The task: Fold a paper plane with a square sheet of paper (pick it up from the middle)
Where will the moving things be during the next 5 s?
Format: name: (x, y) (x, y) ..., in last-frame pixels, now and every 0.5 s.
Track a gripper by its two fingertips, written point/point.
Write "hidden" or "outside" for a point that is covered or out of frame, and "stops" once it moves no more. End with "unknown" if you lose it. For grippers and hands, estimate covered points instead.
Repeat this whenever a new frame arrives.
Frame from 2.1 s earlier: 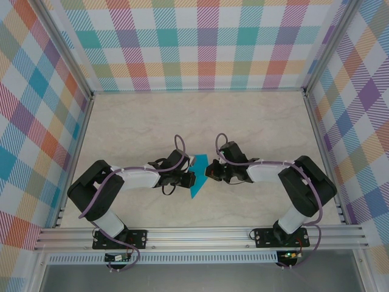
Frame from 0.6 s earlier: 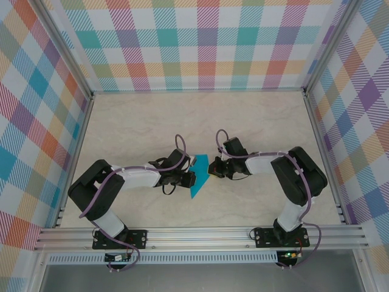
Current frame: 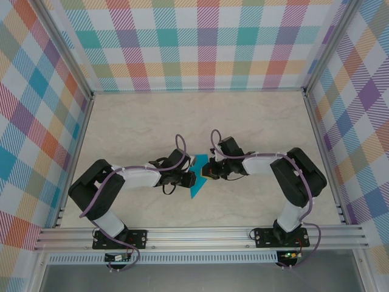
robot's left gripper: (192, 180)/(193, 181) (181, 175)/(189, 176) (190, 179)/(193, 179) (199, 187)/(202, 186) (200, 187)/(203, 186) (196, 191)/(198, 191) (190, 193)/(193, 192) (196, 187)/(199, 185) (197, 191)/(200, 189) (190, 194)/(194, 191) (197, 193)/(201, 190)

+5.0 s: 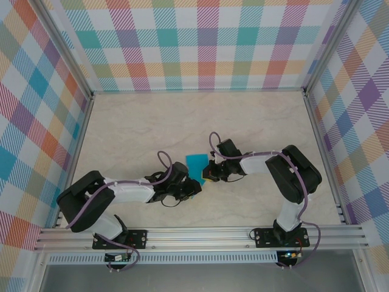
robot's left gripper: (197, 192)/(201, 190) (191, 197)/(195, 195) (190, 194)/(195, 191) (197, 190)/(197, 190) (196, 190)/(196, 190) (196, 190)/(196, 190) (195, 190)/(195, 190) stops
robot's right gripper: (203, 178)/(203, 178) (203, 178)/(203, 178) (203, 178)/(203, 178) (203, 177)/(203, 177) (204, 175)/(204, 175) (200, 183)/(200, 183) (207, 177)/(207, 177) (216, 171)/(216, 171) (201, 179)/(201, 179) (200, 183)/(200, 183) (201, 183)/(201, 183)

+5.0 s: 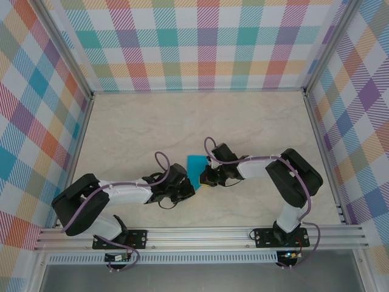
blue folded paper: (197, 173) (197, 173) (197, 173) (197, 172) (197, 172) (197, 172) (198, 172) (202, 171) (204, 168) (207, 164) (212, 165)
robot's left gripper: (193, 193)/(194, 193) (187, 198)/(188, 197) (181, 197)/(184, 196) (187, 181)/(190, 179) (189, 180)/(192, 179) (185, 181)/(191, 179) (185, 183)/(194, 181) (189, 184)/(200, 184) (181, 179)/(194, 177) (177, 175)/(191, 173) (177, 176)/(191, 174)
robot's right gripper: (201, 183)/(201, 183) (201, 183)/(201, 183) (201, 182)/(201, 182) (209, 165)/(213, 167) (207, 170)/(212, 173) (200, 164)/(205, 167) (204, 165)/(204, 165) (211, 164)/(211, 165) (206, 155)/(207, 155) (210, 153)/(210, 153) (210, 157)/(210, 157)

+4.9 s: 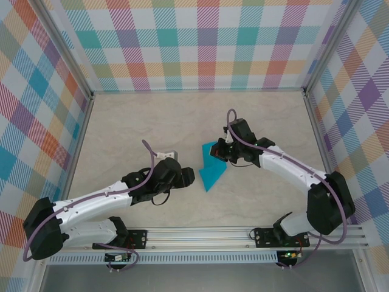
robot's left gripper: (177, 176)/(191, 174) (178, 178)/(192, 176) (182, 181)/(196, 180) (186, 181)/(199, 181) (196, 179)/(209, 181) (196, 180)/(207, 182) (197, 179)/(206, 181) (197, 181)/(204, 182) (199, 181)/(203, 182) (201, 181)/(202, 181) (205, 184)/(206, 184)
robot's right gripper: (211, 153)/(211, 153) (208, 157)/(208, 157) (207, 153)/(207, 153) (207, 156)/(209, 157) (206, 158)/(209, 160) (205, 157)/(208, 159) (206, 158)/(209, 160) (206, 158)/(209, 160) (206, 158)/(209, 160) (207, 157)/(213, 161) (220, 155)/(233, 162)

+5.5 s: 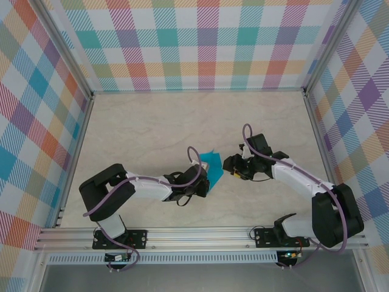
robot's right gripper: (223, 168)/(231, 173) (214, 169)/(217, 170) (205, 169)/(207, 170) stops

